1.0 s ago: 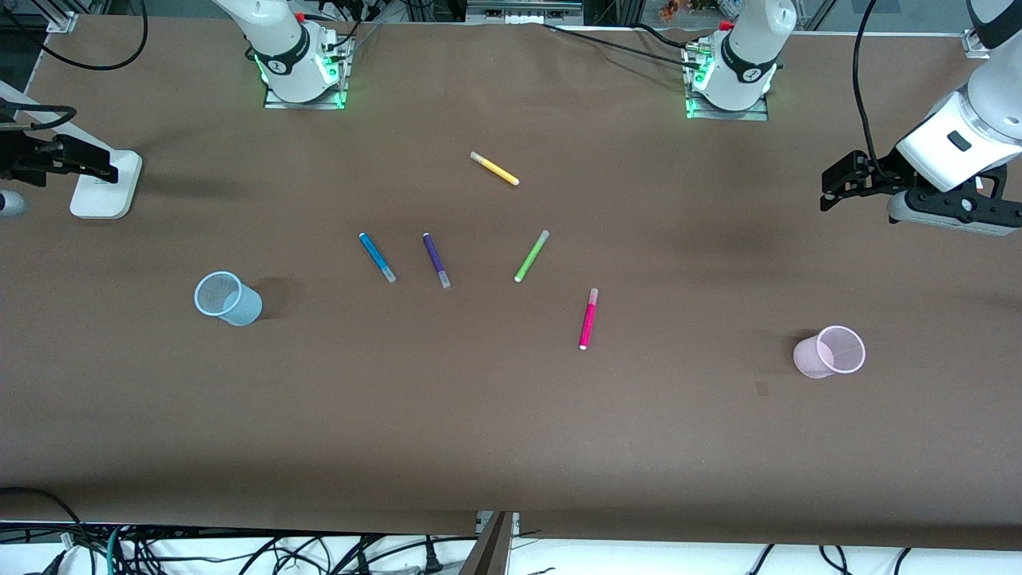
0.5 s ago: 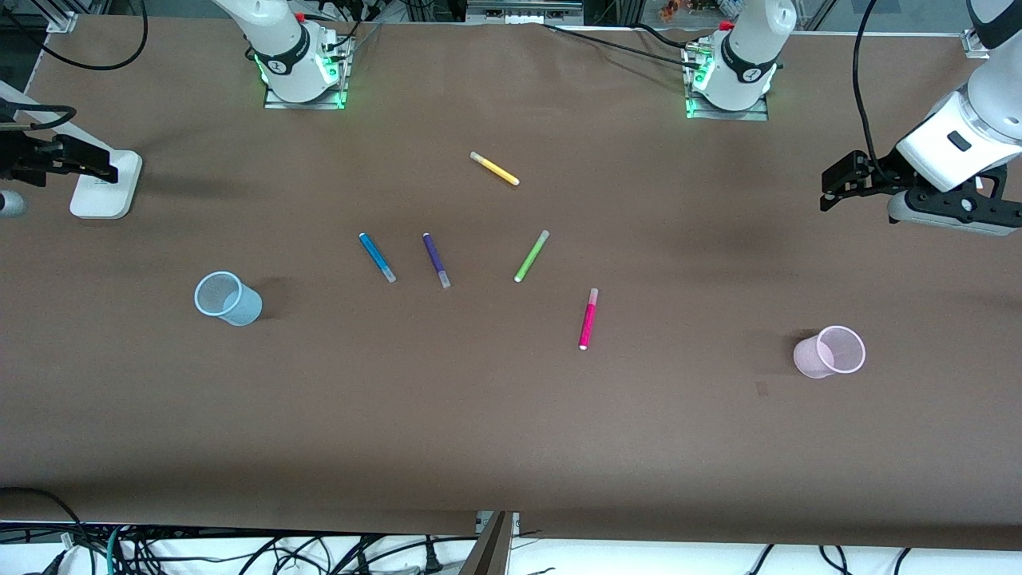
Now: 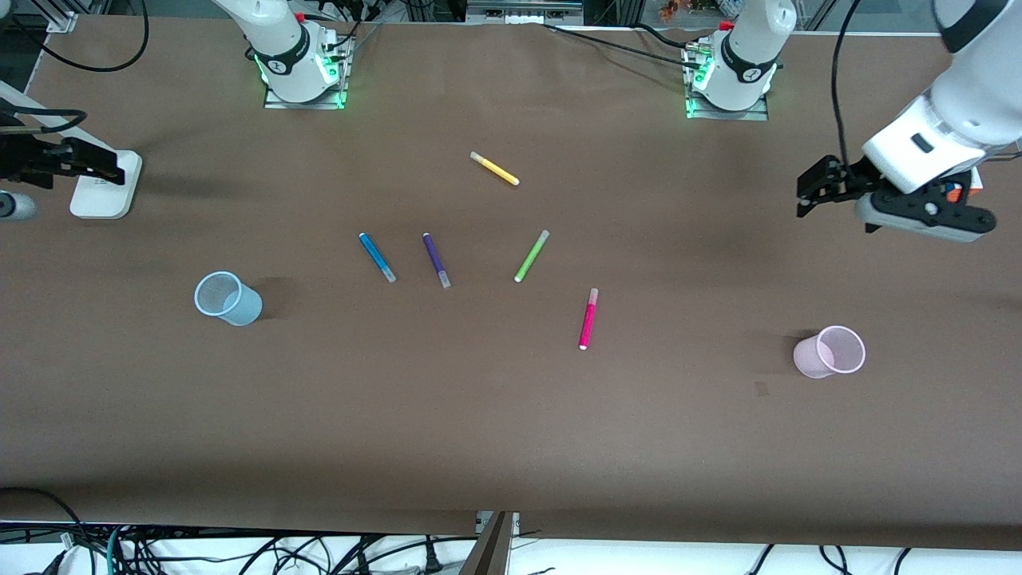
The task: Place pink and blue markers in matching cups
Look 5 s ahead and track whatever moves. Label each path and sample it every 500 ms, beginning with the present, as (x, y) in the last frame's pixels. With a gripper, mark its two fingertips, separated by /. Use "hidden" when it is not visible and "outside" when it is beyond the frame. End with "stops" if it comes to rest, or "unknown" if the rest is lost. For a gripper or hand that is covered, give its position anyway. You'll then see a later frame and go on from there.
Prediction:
robot's left gripper: (802, 212)/(865, 226) (696, 278)/(748, 294) (609, 303)/(651, 314) (586, 303)/(628, 314) (583, 307)/(614, 314) (594, 313)/(602, 314) (642, 307)/(651, 308) (787, 286)/(797, 291) (906, 309)/(915, 317) (905, 339)/(912, 347) (889, 341)/(896, 350)
robot's right gripper: (52, 182)/(119, 178) (123, 212)/(184, 204) (228, 258)/(280, 243) (290, 268)/(336, 250) (328, 274)/(370, 256) (348, 286)/(387, 267) (366, 282)/(404, 267) (367, 281)/(402, 267) (382, 275)/(390, 271) (376, 285)/(383, 282) (302, 304)/(308, 298)

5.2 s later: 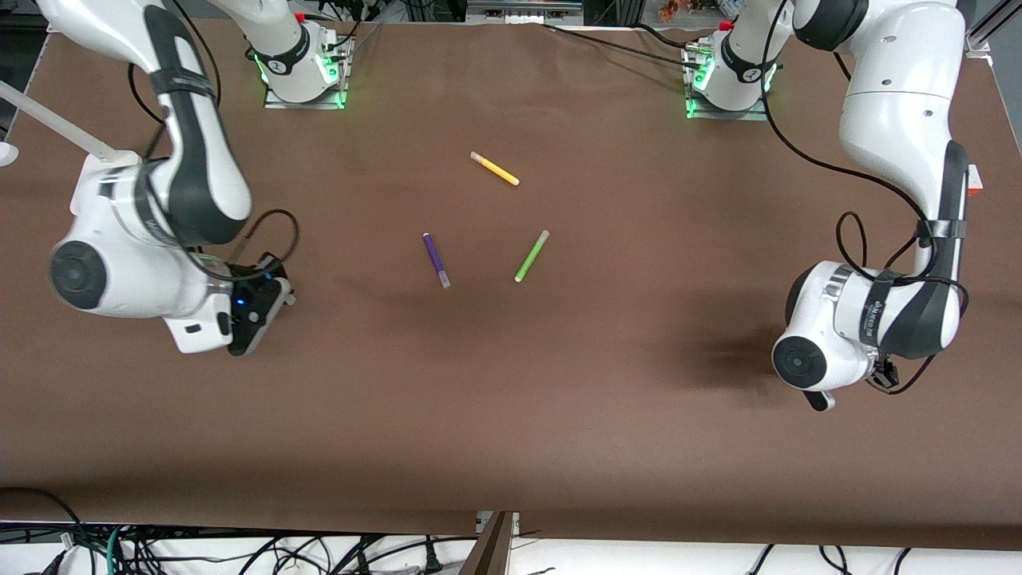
robot's left gripper: (879, 342)/(888, 354) (874, 331)/(908, 372) (837, 300)/(901, 326) (819, 233)/(886, 247) (817, 201)/(883, 212) stops
robot's right gripper: (282, 299)/(287, 292) (223, 292)/(224, 283) (221, 294)/(220, 285) (225, 291)/(224, 282) (220, 300)/(218, 271) (181, 299)/(200, 256) (131, 261)/(177, 238) (112, 192)/(172, 184) (74, 161)/(138, 158) (78, 160)/(142, 159) unknown

